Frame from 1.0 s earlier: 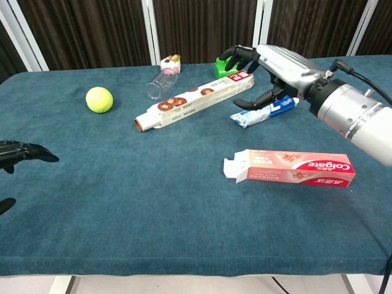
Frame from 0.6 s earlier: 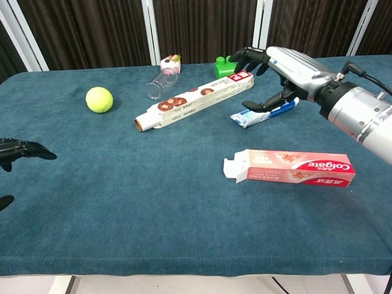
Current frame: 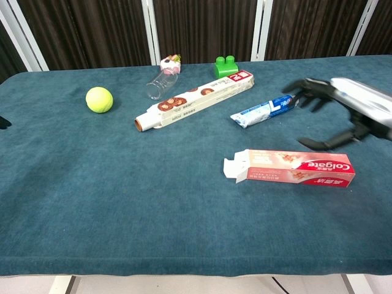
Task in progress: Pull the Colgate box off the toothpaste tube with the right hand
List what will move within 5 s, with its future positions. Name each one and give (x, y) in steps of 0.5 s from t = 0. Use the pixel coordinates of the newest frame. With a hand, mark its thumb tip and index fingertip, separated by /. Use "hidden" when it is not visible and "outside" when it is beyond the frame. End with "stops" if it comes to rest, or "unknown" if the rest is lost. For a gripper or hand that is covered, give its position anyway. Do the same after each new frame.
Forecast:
pink and red Colgate box: (293, 168) (293, 168) (293, 168) (293, 167) (295, 154) (326, 143) (351, 125) (365, 98) (368, 91) (349, 167) (345, 188)
pale pink toothpaste tube: hidden hidden hidden hidden hidden hidden (300, 149) (281, 159) (284, 168) stops
left robot hand: (0, 167)/(11, 125) (0, 171)/(12, 129) (0, 178)/(19, 135) (0, 181)/(23, 139) (0, 184)/(26, 142) (0, 189)/(28, 146) (0, 186)/(23, 143) (0, 187)/(25, 144) stops
right robot hand: (298, 140)/(282, 91) (332, 170)/(314, 116) (320, 178)/(305, 131) (317, 184)/(308, 154) (319, 172)/(316, 144) (353, 154)/(340, 126) (385, 127)/(373, 98) (391, 113)/(389, 82) outside (391, 178)/(376, 141) (391, 175)/(365, 125)

